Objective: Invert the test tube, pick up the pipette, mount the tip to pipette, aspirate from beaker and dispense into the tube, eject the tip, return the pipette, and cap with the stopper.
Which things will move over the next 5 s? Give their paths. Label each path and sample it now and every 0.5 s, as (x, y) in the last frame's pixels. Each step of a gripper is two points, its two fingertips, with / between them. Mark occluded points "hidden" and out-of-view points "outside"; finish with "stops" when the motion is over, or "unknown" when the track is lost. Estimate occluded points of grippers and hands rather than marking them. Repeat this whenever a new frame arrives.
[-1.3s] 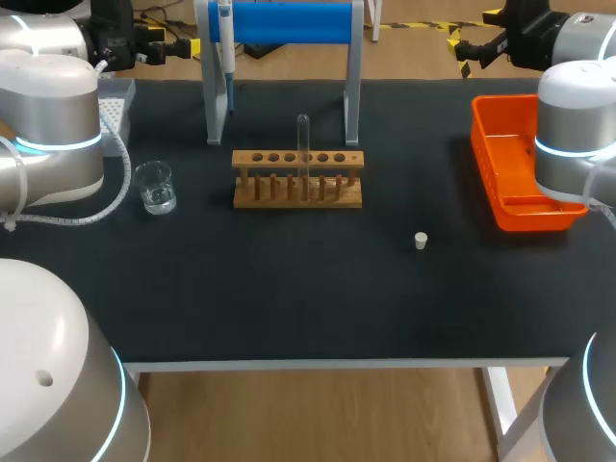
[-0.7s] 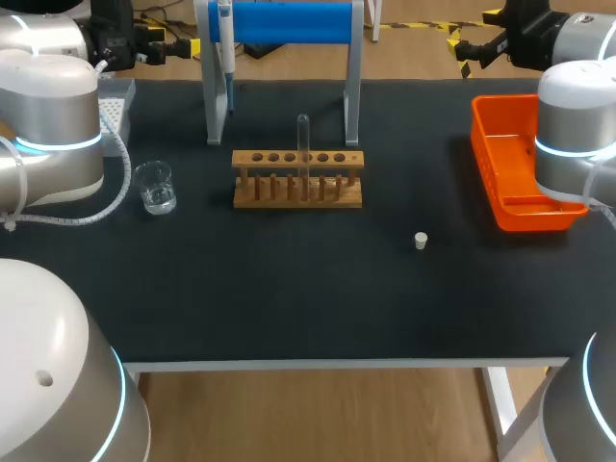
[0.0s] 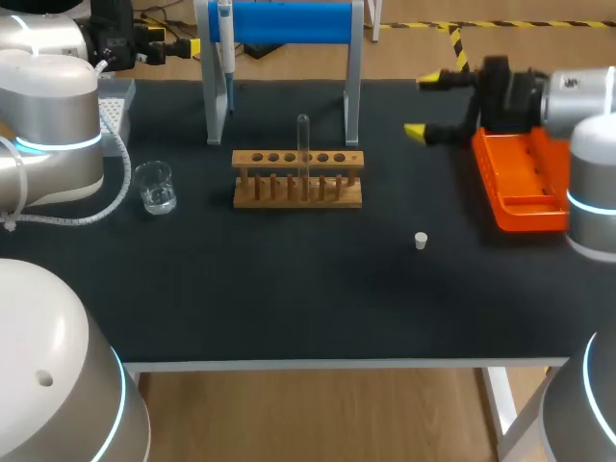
robot's left gripper: (166, 33)/(197, 43) (166, 33)/(197, 43) (190, 47)/(219, 65) (219, 112)/(248, 138) (235, 139)/(267, 166) stops
robot's right gripper: (403, 127)/(414, 87) (382, 162)/(390, 121) (381, 163)/(389, 121) (381, 163)/(389, 122) (381, 163)/(389, 122) (381, 163)/(389, 121) (364, 157)/(370, 116) (329, 148)/(330, 109) (312, 146)/(310, 112) (301, 150)/(299, 118) (290, 148)/(289, 123)

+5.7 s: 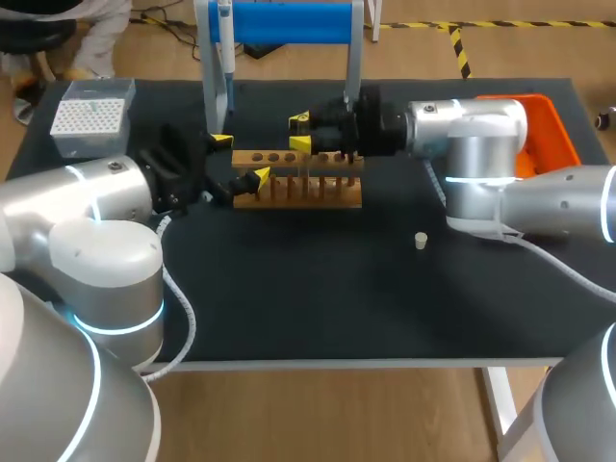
clear glass test tube: (303, 156) (303, 154) (303, 153) (305, 147) (307, 139) (307, 131) (312, 126) (319, 124) (321, 125) (322, 126) (326, 138)
robot's right gripper: (286, 140)/(285, 125) (287, 138)/(286, 128) (288, 136)/(288, 129) (290, 129)/(289, 122) (292, 121)/(291, 114) (292, 111)/(291, 104) (294, 105)/(294, 97) (306, 102)/(305, 94) (307, 100)/(306, 93) (304, 91)/(304, 89) (305, 99)/(306, 103)

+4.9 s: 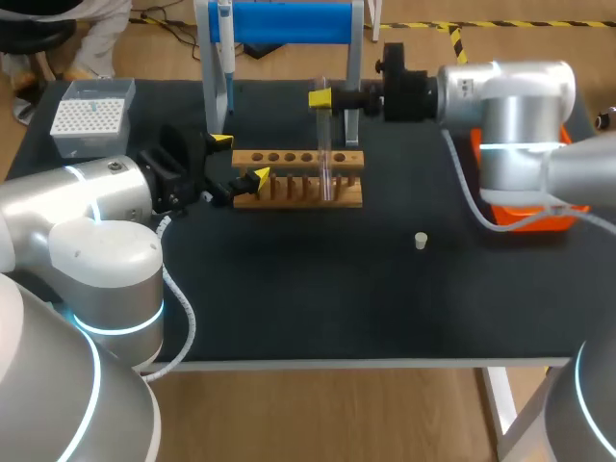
clear glass test tube: (324, 139) (332, 134) (340, 135) (343, 137) stops
robot's left gripper: (234, 141)/(266, 169) (234, 141)/(266, 169) (234, 141)/(266, 169) (234, 141)/(266, 169) (234, 140)/(267, 168) (254, 121)/(281, 163) (249, 113)/(269, 159) (270, 110)/(289, 165) (277, 120)/(286, 172) (307, 134)/(308, 179) (334, 146)/(331, 189)
robot's right gripper: (306, 99)/(306, 102) (307, 94)/(308, 102) (319, 104)/(319, 113) stops

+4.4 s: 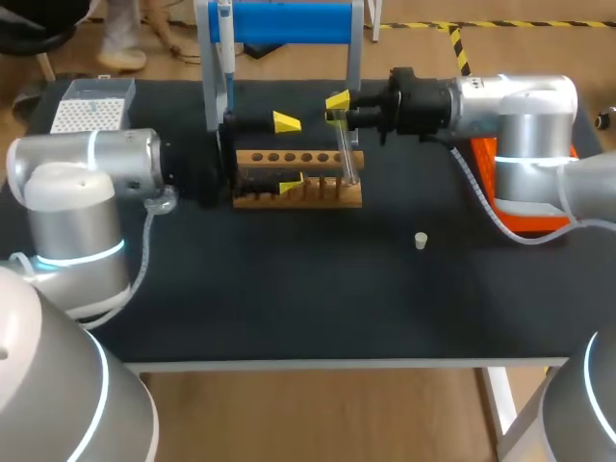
robot's left gripper: (301, 131)/(302, 177) (330, 147)/(327, 189) (348, 146)/(344, 188) (356, 144)/(352, 186) (358, 138)/(353, 179) (357, 143)/(354, 175) (357, 150)/(355, 171) (355, 157)/(354, 166) stops
robot's right gripper: (323, 105)/(322, 115) (323, 105)/(322, 115) (323, 105)/(322, 115) (323, 105)/(322, 115) (323, 105)/(322, 115) (323, 105)/(322, 115) (323, 105)/(322, 115) (323, 104)/(322, 116) (324, 90)/(322, 128) (352, 98)/(351, 117) (358, 111)/(361, 115)

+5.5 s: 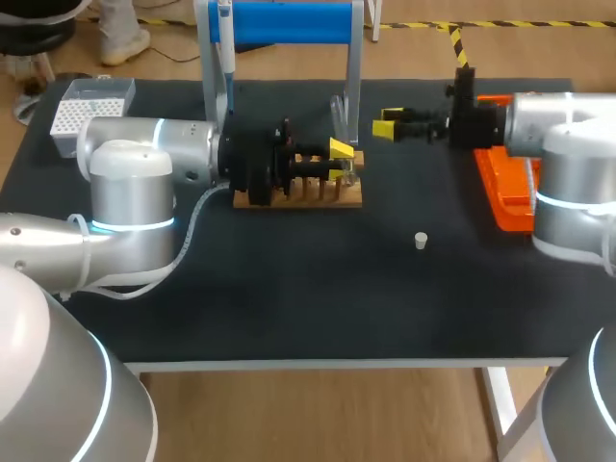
clear glass test tube: (343, 141) (343, 141) (343, 141) (343, 141) (343, 141) (343, 141) (343, 141) (339, 133) (334, 123) (326, 119) (311, 118)
robot's left gripper: (354, 158)/(353, 167) (354, 158)/(353, 167) (354, 158)/(353, 167) (354, 158)/(353, 167) (354, 158)/(353, 167) (354, 158)/(353, 167) (354, 158)/(353, 167) (353, 158)/(352, 167) (344, 120)/(343, 132) (337, 110)/(336, 122) (324, 99)/(324, 110)
robot's right gripper: (370, 128)/(379, 116) (370, 178)/(385, 148) (356, 184)/(370, 154) (339, 187)/(353, 158) (336, 184)/(351, 156) (341, 185)/(356, 156) stops

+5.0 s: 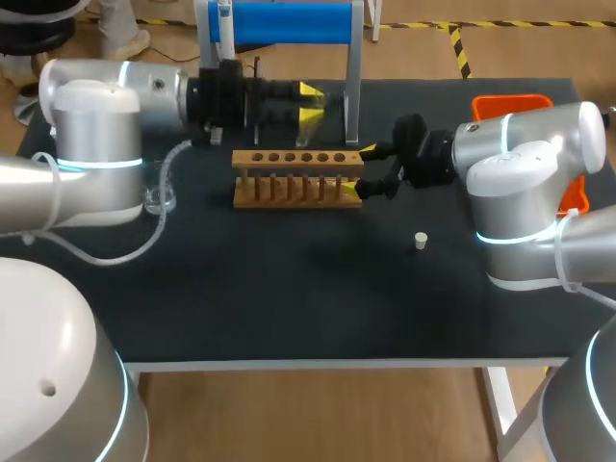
clear glass test tube: (311, 118) (301, 103) (299, 98) (300, 96) (304, 94) (307, 96) (307, 99) (309, 106) (307, 111) (305, 116) (305, 119)
robot's left gripper: (324, 99)/(324, 110) (308, 71)/(309, 79) (307, 68)/(309, 76) (306, 64)/(308, 71) (308, 58)/(310, 65) (311, 65)/(312, 72) (310, 69)/(311, 76) (310, 76)/(312, 82) (309, 80)/(310, 86) (309, 84)/(310, 90) (310, 87)/(311, 94)

